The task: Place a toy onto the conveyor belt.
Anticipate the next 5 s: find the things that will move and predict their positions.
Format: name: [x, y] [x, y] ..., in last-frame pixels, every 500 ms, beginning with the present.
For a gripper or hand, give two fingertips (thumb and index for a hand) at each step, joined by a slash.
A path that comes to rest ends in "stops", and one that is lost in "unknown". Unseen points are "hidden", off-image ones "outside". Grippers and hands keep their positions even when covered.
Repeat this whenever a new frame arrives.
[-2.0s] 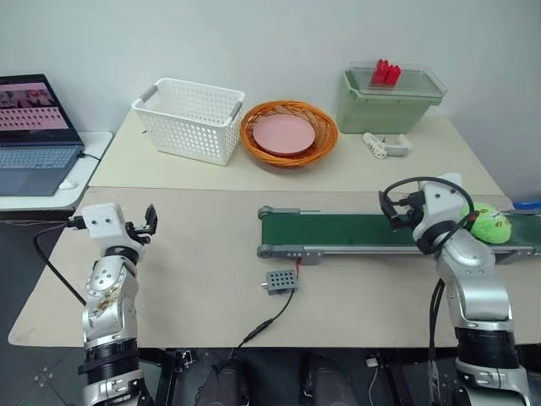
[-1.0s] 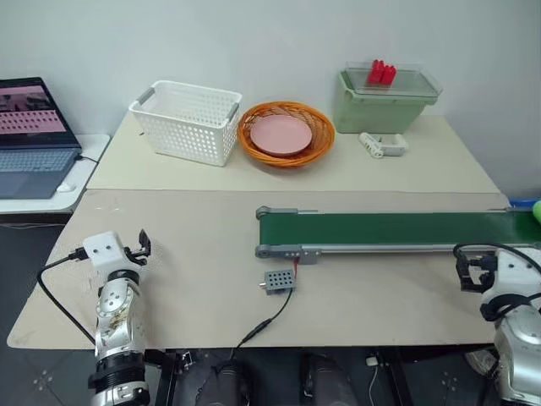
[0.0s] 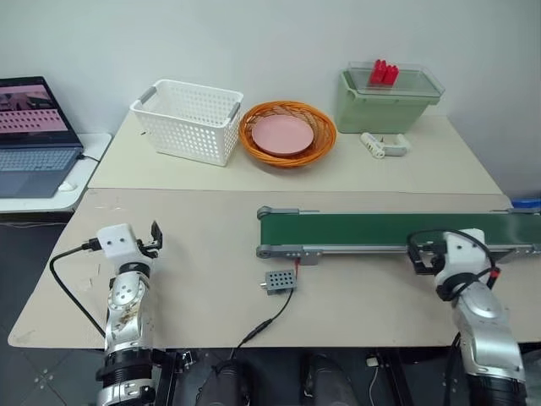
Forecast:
green cat plush toy: hidden hidden hidden hidden hidden hidden [197, 239] [150, 233] [130, 239] stops
orange animal plush toy: hidden hidden hidden hidden hidden hidden [216, 203] [172, 213] [176, 208] [147, 262] [132, 282]
yellow plush toy: hidden hidden hidden hidden hidden hidden [237, 185] [185, 204] [199, 198] [183, 261] [156, 261]
orange carrot plush toy: hidden hidden hidden hidden hidden hidden [379, 244] [389, 263] [389, 247] [405, 244] [411, 239]
pink bear plush toy: hidden hidden hidden hidden hidden hidden [461, 258] [472, 277] [470, 260] [494, 257] [495, 250]
left gripper: [154, 222]/[156, 222] [152, 218]/[155, 219] [154, 214]/[156, 215] [144, 210]/[146, 211] [128, 204]/[131, 204] [122, 208]/[124, 208] [90, 229]/[93, 229] [62, 219]/[64, 219] [78, 214]/[80, 214] [82, 215]/[85, 215] [75, 218]/[77, 218]
right gripper: [408, 241]/[411, 239] [423, 247]/[425, 246] [452, 258]/[454, 257] [451, 261]/[454, 260] [441, 250]/[444, 249] [438, 251]/[440, 250] [439, 257]/[442, 255] [431, 271]/[434, 269] [440, 275]/[442, 273] [452, 279]/[455, 277] [460, 280]/[462, 278]
hand on the left: outside outside outside outside outside outside [205, 181]/[210, 193] [165, 186]/[173, 205] [178, 179]/[185, 198] [154, 255]/[149, 239] [138, 252]/[142, 251]
hand on the right: outside outside outside outside outside outside [400, 232]/[374, 275] [407, 253]/[387, 293] [407, 238]/[388, 278] [426, 232]/[403, 277] [431, 225]/[411, 272]

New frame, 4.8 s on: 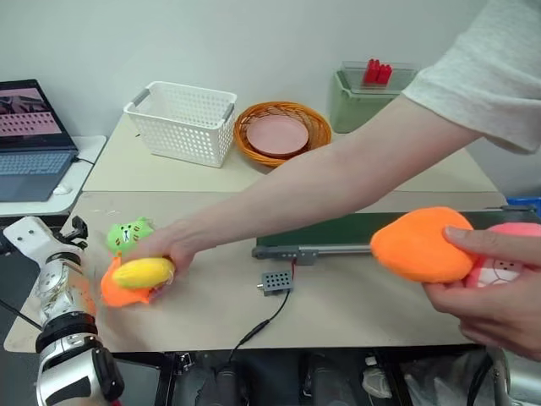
orange animal plush toy: [128, 283] [138, 279] [145, 277] stops
yellow plush toy: [144, 272] [175, 245] [192, 232] stops
orange carrot plush toy: [424, 244] [391, 230] [337, 233] [271, 218] [227, 198] [239, 230] [236, 247] [231, 253] stops
pink bear plush toy: [512, 258] [469, 238] [402, 240] [316, 250] [239, 265] [205, 272] [195, 276] stops
left gripper: [75, 217]/[78, 217] [74, 219]/[77, 219] [74, 220]/[76, 220] [68, 219]/[71, 219] [66, 219]/[68, 219] [74, 217]/[77, 217] [85, 215]/[88, 215] [91, 213]/[94, 213] [90, 218]/[92, 218] [85, 228]/[88, 228] [87, 236]/[89, 236]
right gripper: [461, 283]/[463, 282] [458, 275]/[461, 274] [452, 268]/[454, 266] [441, 261]/[443, 259] [429, 258]/[432, 256] [440, 270]/[442, 268] [445, 274]/[447, 272] [428, 276]/[430, 274] [425, 274]/[428, 272] [441, 266]/[444, 265] [441, 258]/[444, 256]
hand on the left: [122, 260]/[129, 265] [163, 240]/[160, 230] [185, 223]/[174, 205] [207, 192]/[206, 191] [234, 195]/[212, 184] [240, 215]/[223, 211] [234, 233]/[223, 228] [249, 204]/[242, 197] outside outside outside
hand on the right: [445, 232]/[424, 279] [409, 216]/[392, 262] [351, 220]/[338, 261] [288, 236]/[270, 267] [241, 251]/[213, 281] [211, 256]/[180, 281] [313, 184]/[295, 214] outside outside outside outside

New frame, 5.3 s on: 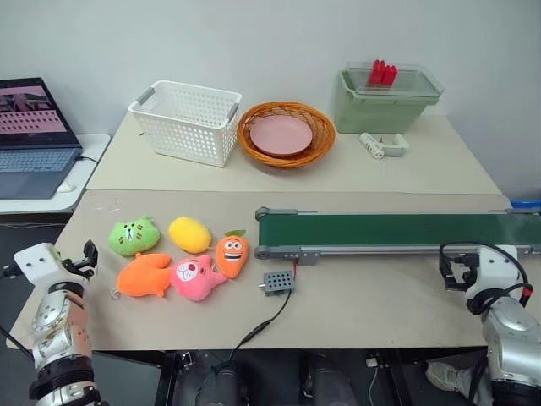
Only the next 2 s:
left gripper: [89, 241]/[91, 241] [92, 235]/[95, 236] [97, 233]/[99, 234] [99, 230]/[101, 231] [100, 228]/[102, 228]

